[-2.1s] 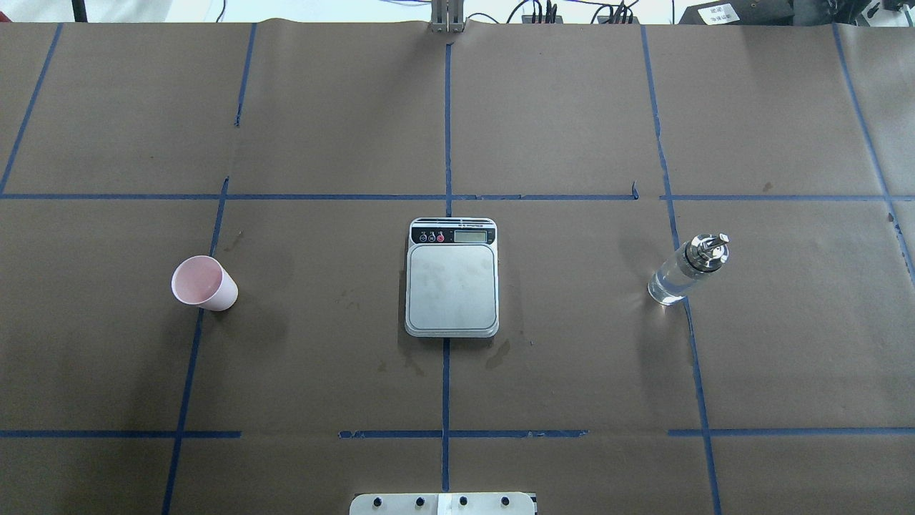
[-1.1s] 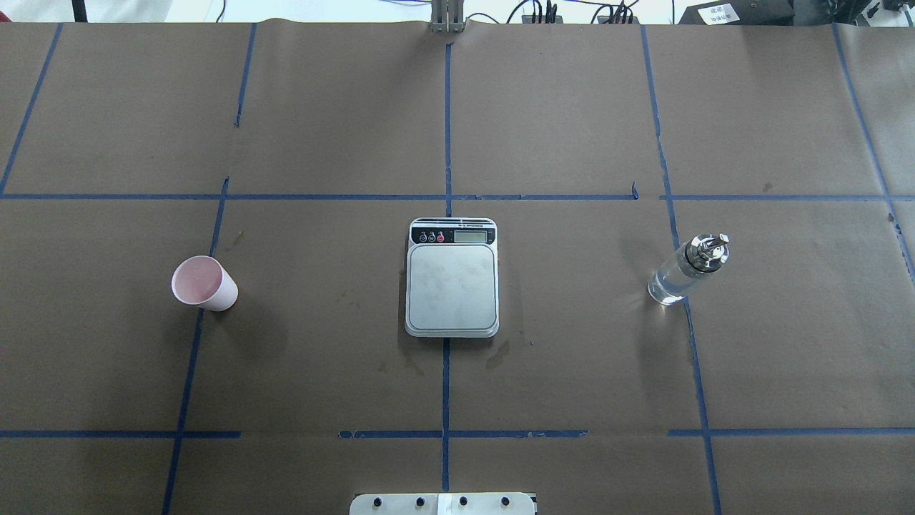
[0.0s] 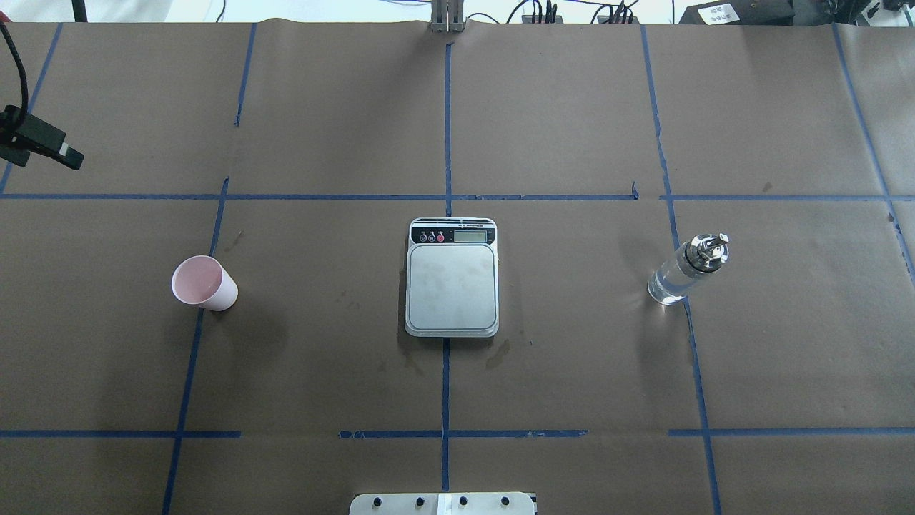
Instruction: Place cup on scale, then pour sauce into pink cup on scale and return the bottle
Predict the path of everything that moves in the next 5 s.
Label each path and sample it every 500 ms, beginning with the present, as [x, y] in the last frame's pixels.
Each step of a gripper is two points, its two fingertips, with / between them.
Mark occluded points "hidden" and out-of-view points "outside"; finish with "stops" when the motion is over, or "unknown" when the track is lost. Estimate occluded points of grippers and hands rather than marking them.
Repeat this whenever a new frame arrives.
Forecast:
pink cup: [204, 283] [204, 283] [204, 283] [204, 283] [205, 281] [215, 257] [282, 246] [413, 249] [450, 268] [459, 276] [456, 277]
robot's left gripper: [28, 161]/[78, 165] [105, 236]/[157, 228] [137, 267]/[190, 257] [149, 285]/[202, 277] [162, 292]/[202, 287] [183, 280]/[185, 280] [251, 229]/[253, 228] [387, 259]/[388, 258] [438, 280]/[440, 279] stops

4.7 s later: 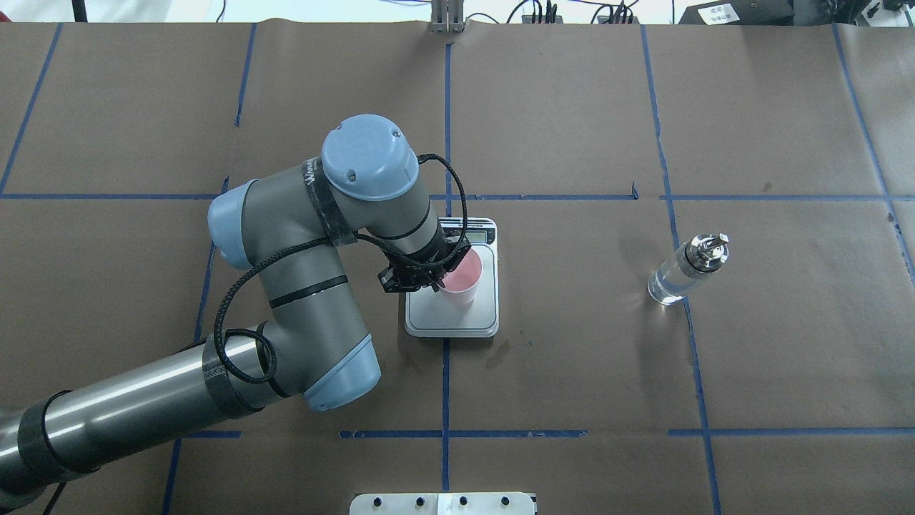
robot's left gripper: [436, 285]/[438, 284] [434, 286]/[436, 285] [430, 286]/[433, 285] [414, 293]/[451, 274] [404, 286]/[460, 260] [369, 259]/[427, 234] [315, 201]/[377, 178] [211, 159]/[277, 149] [28, 120]/[94, 135] outside outside
robot's right gripper: outside outside outside outside outside outside [908, 250]/outside [798, 278]/[871, 288] [731, 291]/[801, 299] [690, 292]/[758, 295] [675, 291]/[737, 291]

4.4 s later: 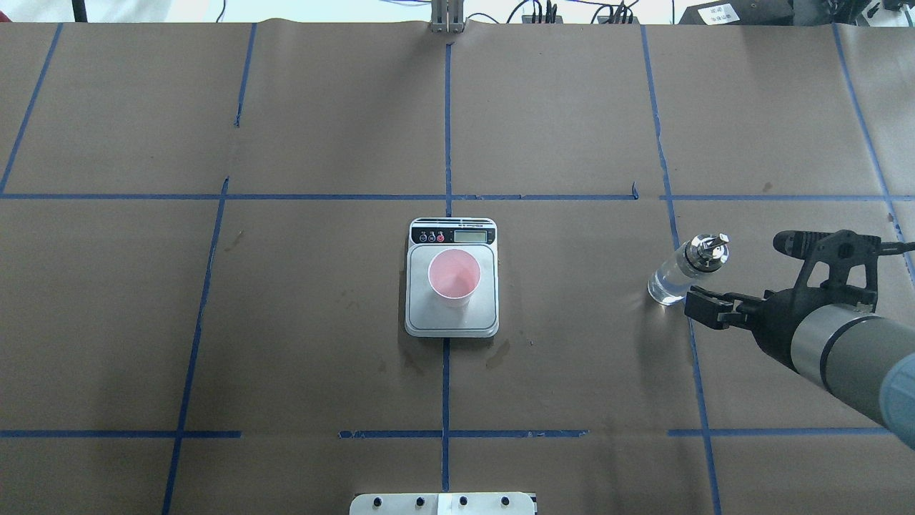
robot's right gripper: [694, 292]/[762, 295] [675, 292]/[738, 292] [680, 283]/[740, 282] [676, 280]/[733, 279] [666, 284]/[723, 282] [659, 286]/[715, 283] [652, 286]/[707, 283] [654, 283]/[710, 278] [660, 272]/[717, 269] [649, 267]/[704, 264] [649, 263]/[704, 260]

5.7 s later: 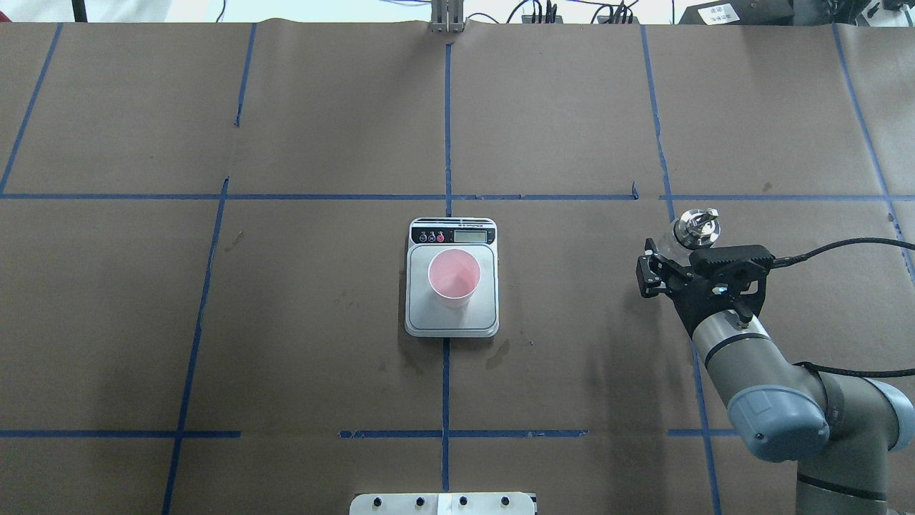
clear glass bottle with metal spout: [679, 248] [660, 229] [640, 211] [615, 198] [586, 208] [572, 212] [567, 212] [566, 212] [569, 208] stops
robot's right gripper: [649, 239]/[689, 236] [630, 220]/[673, 209] [610, 198]/[653, 179] [593, 189]/[634, 164] [566, 208]/[601, 180] [563, 206]/[592, 179] [557, 209]/[577, 183] [563, 206]/[572, 180] [568, 203]/[569, 178] [572, 198]/[568, 175] [573, 195]/[566, 172]

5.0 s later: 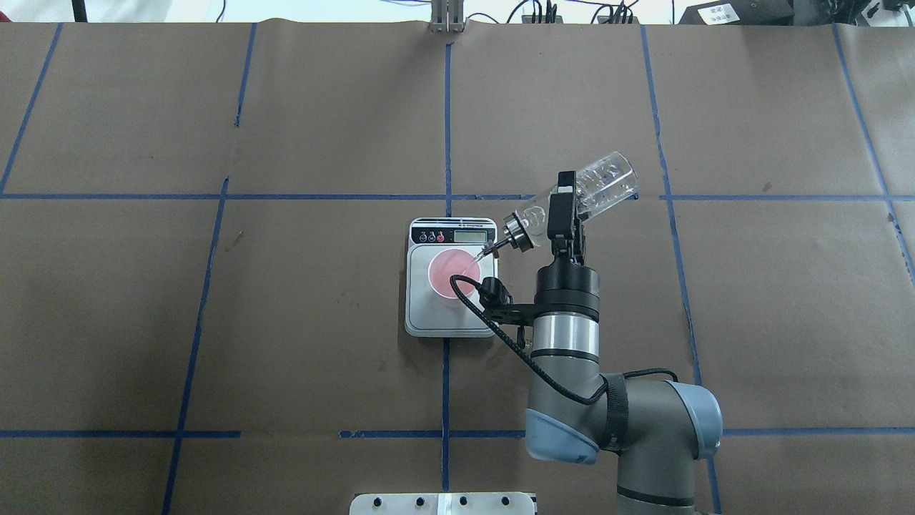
clear glass bottle with metal spout: [569, 203] [562, 213] [554, 223] [542, 234] [571, 227] [608, 213] [644, 208] [666, 210] [684, 218] [693, 222] [701, 225]
robot's right gripper: [573, 195]/[566, 172] [563, 202]/[566, 177] [548, 217]/[564, 193] [528, 224]/[559, 201] [548, 212]/[588, 193] [586, 200]/[629, 186] [618, 210]/[660, 202] [635, 203]/[675, 204] [657, 210]/[695, 211] [666, 212]/[704, 213] [673, 215]/[711, 217]

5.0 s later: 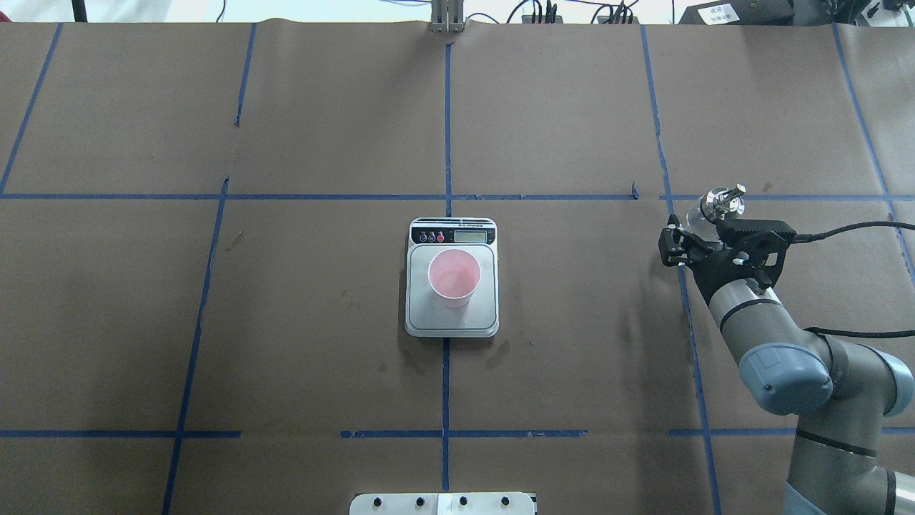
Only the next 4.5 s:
clear glass bottle with metal spout: [701, 225] [701, 228] [700, 232] [699, 236] [698, 241] stops
robot's right gripper: [673, 215]/[711, 217] [672, 221]/[710, 223] [671, 224]/[708, 226] [672, 227]/[709, 228] [669, 230]/[709, 231] [664, 232]/[717, 234] [663, 244]/[719, 245] [675, 272]/[734, 271] [726, 304]/[791, 297] [790, 302]/[857, 281]

